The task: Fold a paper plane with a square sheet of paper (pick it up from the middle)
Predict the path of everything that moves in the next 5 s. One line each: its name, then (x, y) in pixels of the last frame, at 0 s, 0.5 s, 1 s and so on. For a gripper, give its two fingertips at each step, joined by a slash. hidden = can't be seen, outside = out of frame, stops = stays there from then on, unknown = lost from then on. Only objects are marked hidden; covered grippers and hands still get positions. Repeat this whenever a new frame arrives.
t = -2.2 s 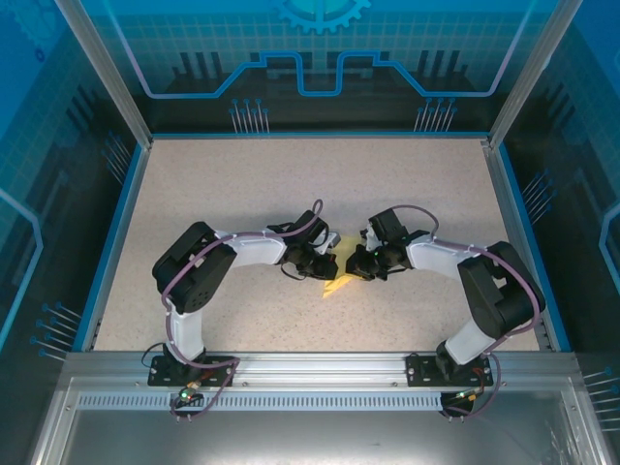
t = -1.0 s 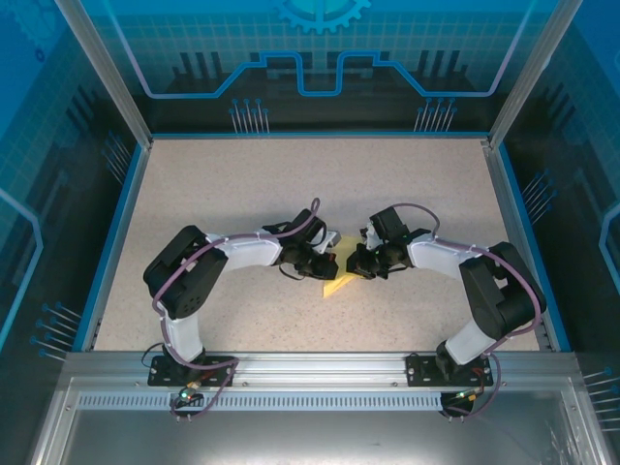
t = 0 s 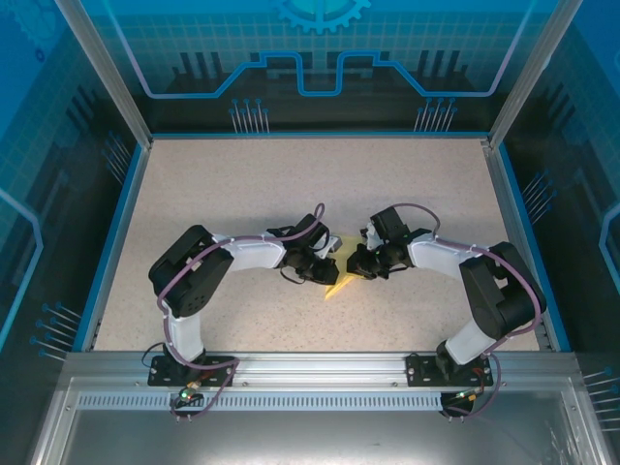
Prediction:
robot's right gripper: (347, 272)/(350, 273) (347, 272)/(349, 273) (348, 273)/(350, 273) (348, 273)/(350, 274) (349, 274)/(351, 275) (348, 273)/(350, 274) (342, 266)/(345, 267) (338, 262)/(341, 263) stops

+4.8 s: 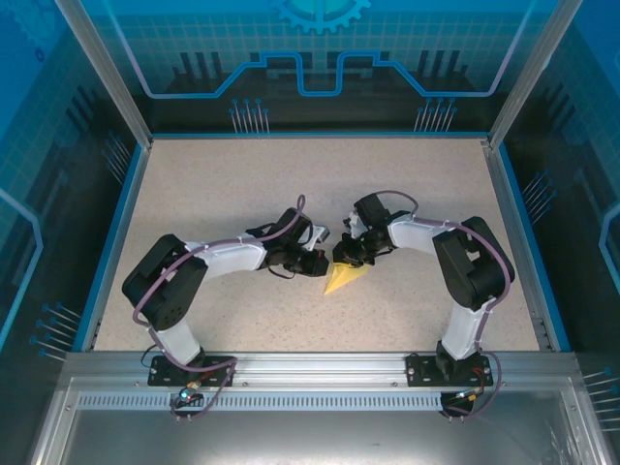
robot's left gripper: (326, 271)/(326, 271) (329, 277)/(334, 278) (330, 282)/(334, 282) (327, 277)/(333, 278) (327, 276)/(334, 277) (332, 281)/(333, 281) stops
robot's right gripper: (334, 263)/(337, 264) (334, 263)/(337, 264) (334, 263)/(337, 264) (334, 263)/(337, 264) (335, 264)/(338, 265) (336, 265)/(338, 266) (337, 260)/(344, 262) (345, 253)/(351, 255) (335, 247)/(339, 249) (337, 250)/(340, 251) (343, 253)/(346, 254)

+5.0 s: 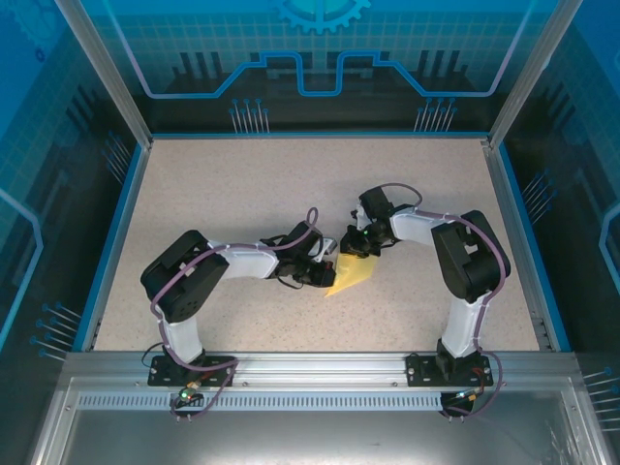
yellow folded paper: (355, 264) (356, 263) (357, 263) (358, 263) (358, 263) (358, 263) (359, 263) (361, 263) (364, 262) stops
robot's left gripper: (333, 282)/(333, 282) (331, 282)/(334, 283) (338, 267)/(341, 268) (337, 275)/(339, 275) (337, 277)/(339, 277) (338, 277)/(339, 277) (338, 277)/(339, 277) (339, 277)/(340, 277) (339, 272)/(341, 272) (342, 280)/(343, 280) (341, 282)/(342, 282)
robot's right gripper: (343, 253)/(345, 254) (345, 252)/(348, 252) (346, 251)/(349, 252) (346, 251)/(349, 252) (348, 249)/(352, 250) (345, 260)/(347, 261) (340, 265)/(342, 266) (345, 266)/(347, 267) (348, 265)/(350, 266) stops

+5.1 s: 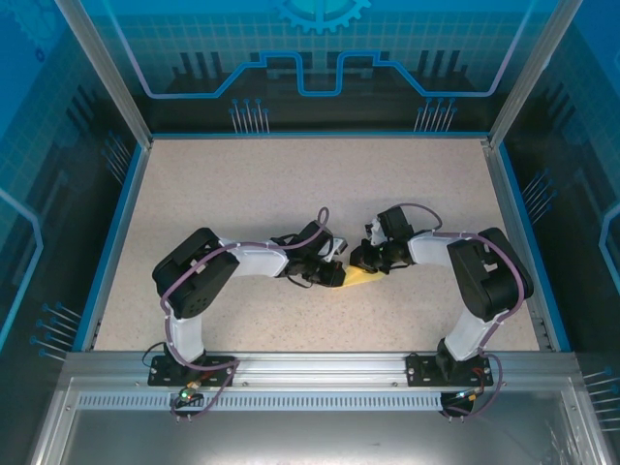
robot's left gripper: (341, 282)/(342, 282) (342, 281)/(342, 281) (342, 281)/(342, 281) (342, 281)/(342, 281) (341, 281)/(341, 281) (340, 282)/(340, 282) (340, 282)/(340, 282) (340, 283)/(340, 283) (333, 286)/(333, 286) (327, 290)/(327, 290) (336, 271)/(340, 272)
robot's right gripper: (350, 264)/(352, 265) (359, 261)/(361, 262) (372, 254)/(374, 255) (381, 248)/(383, 250) (385, 244)/(386, 247) (402, 244)/(403, 247) (361, 256)/(363, 258) (359, 266)/(361, 267) (356, 265)/(358, 266) (356, 264)/(358, 266) (361, 257)/(367, 261)

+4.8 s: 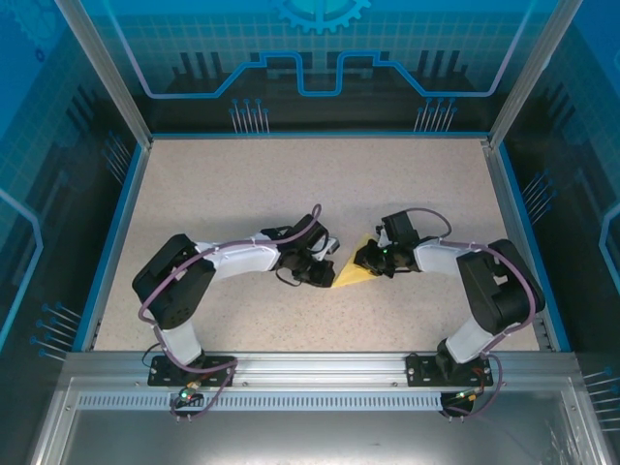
yellow folded paper: (360, 262) (361, 262) (361, 262) (361, 261) (360, 261) (354, 241) (349, 219) (347, 210) stops
robot's left gripper: (329, 283)/(330, 284) (338, 268)/(345, 270) (340, 267)/(346, 268) (341, 267)/(343, 268) (338, 265)/(345, 266) (321, 245)/(335, 244) (311, 237)/(326, 228) (321, 244)/(330, 225) (330, 230)/(336, 218) (329, 229)/(333, 224) (329, 228)/(330, 226)
robot's right gripper: (356, 263)/(359, 265) (367, 254)/(375, 260) (360, 257)/(369, 265) (354, 255)/(361, 261) (354, 258)/(356, 260) (350, 240)/(350, 240) (345, 217)/(345, 218) (343, 209)/(343, 209) stops

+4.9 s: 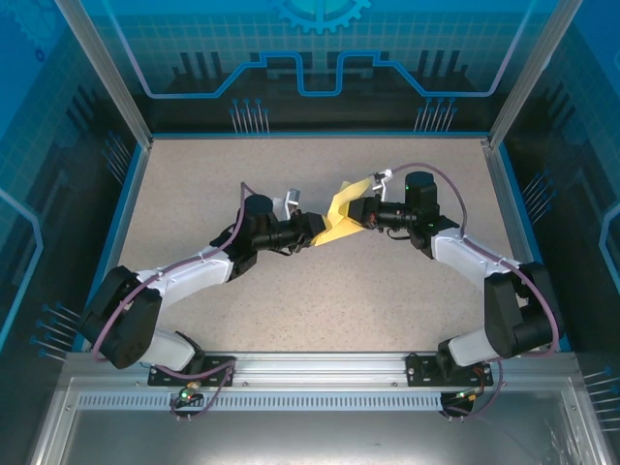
yellow folded paper: (345, 211) (344, 213) (330, 208) (337, 230) (350, 255) (352, 260) (351, 264) (353, 264) (354, 265) (356, 267) (358, 270)
robot's left gripper: (329, 228)/(331, 226) (327, 228)/(328, 227) (314, 221)/(315, 221) (321, 250)/(321, 251) (335, 273)/(335, 276) (337, 277)/(340, 289) (336, 266)/(348, 287) (324, 268)/(333, 273) (337, 283)/(340, 285) (341, 289)/(343, 289) (342, 293)/(343, 293)
robot's right gripper: (341, 211)/(341, 211) (341, 212)/(345, 216) (363, 214)/(369, 218) (368, 216)/(375, 221) (365, 221)/(370, 226) (353, 245)/(357, 249) (357, 265)/(362, 267) (359, 271)/(363, 273) (359, 266)/(362, 268) (357, 271)/(359, 273) (352, 276)/(353, 277)

